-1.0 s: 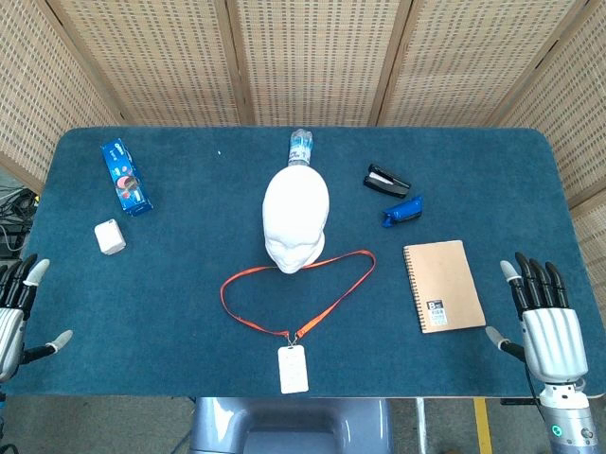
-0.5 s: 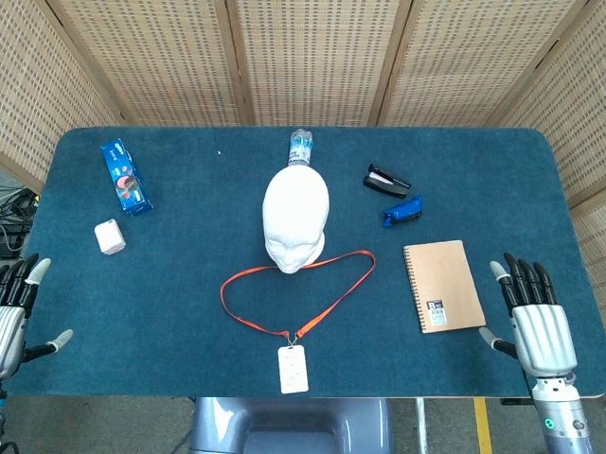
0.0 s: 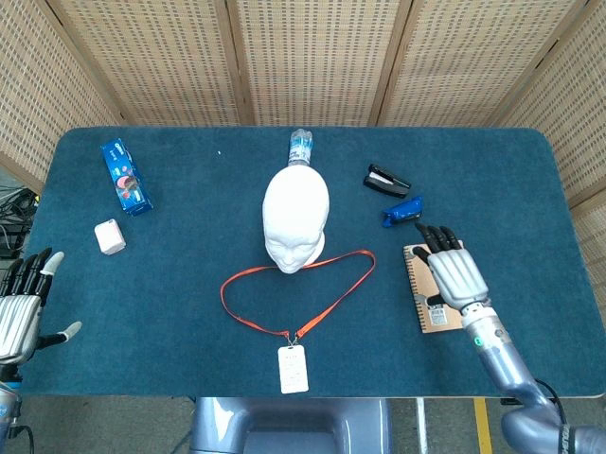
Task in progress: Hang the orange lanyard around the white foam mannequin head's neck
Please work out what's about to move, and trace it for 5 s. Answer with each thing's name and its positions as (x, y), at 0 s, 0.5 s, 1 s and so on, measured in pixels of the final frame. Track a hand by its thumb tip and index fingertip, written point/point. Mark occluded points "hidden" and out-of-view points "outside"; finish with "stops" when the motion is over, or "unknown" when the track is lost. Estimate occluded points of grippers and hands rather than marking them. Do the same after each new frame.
left robot hand: (80, 324)/(62, 253) (78, 320)/(60, 249) (78, 318)/(60, 248) (78, 318)/(60, 248) (83, 320)/(67, 250) (119, 309)/(111, 240) (191, 287)/(197, 249) (236, 278)/(243, 260) (246, 280)/(251, 269) (248, 280)/(251, 273) (242, 279)/(244, 273)
right robot hand: (416, 297)/(410, 251) (374, 272)/(370, 247) (356, 261)/(355, 248) (359, 259)/(358, 251) (363, 263)/(361, 256) (370, 272)/(369, 265) (370, 279)/(369, 272) (368, 277)/(367, 272) (369, 278)/(368, 273) (370, 280)/(368, 275) (365, 284)/(363, 278)

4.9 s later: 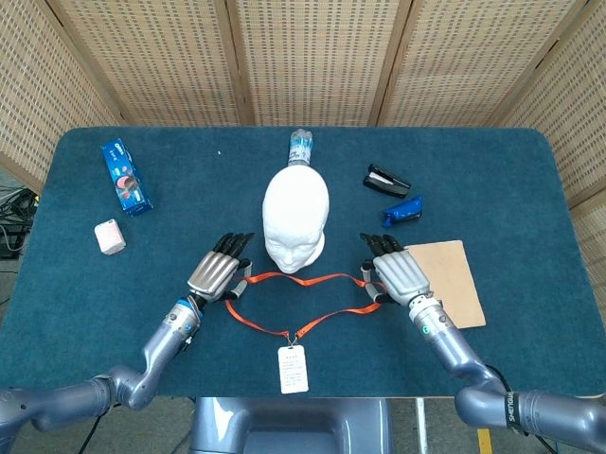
orange lanyard with white badge: (303, 332) (294, 320) (284, 272) (284, 237) (289, 231) (291, 248) (292, 252) stops
left robot hand: (245, 282)/(247, 276) (230, 269)/(233, 263) (223, 234)/(224, 227) (223, 198)/(224, 191) (223, 181)/(225, 176) (227, 188)/(216, 125) (174, 221)/(160, 145) (113, 274)/(95, 203) (98, 287)/(78, 216) stops
right robot hand: (367, 286)/(365, 280) (355, 276)/(353, 269) (345, 246)/(344, 239) (350, 209)/(351, 202) (361, 184)/(362, 177) (365, 194)/(374, 133) (417, 215)/(425, 152) (414, 273)/(400, 232) (348, 308)/(327, 282) (300, 317)/(281, 296) (287, 318)/(272, 299)

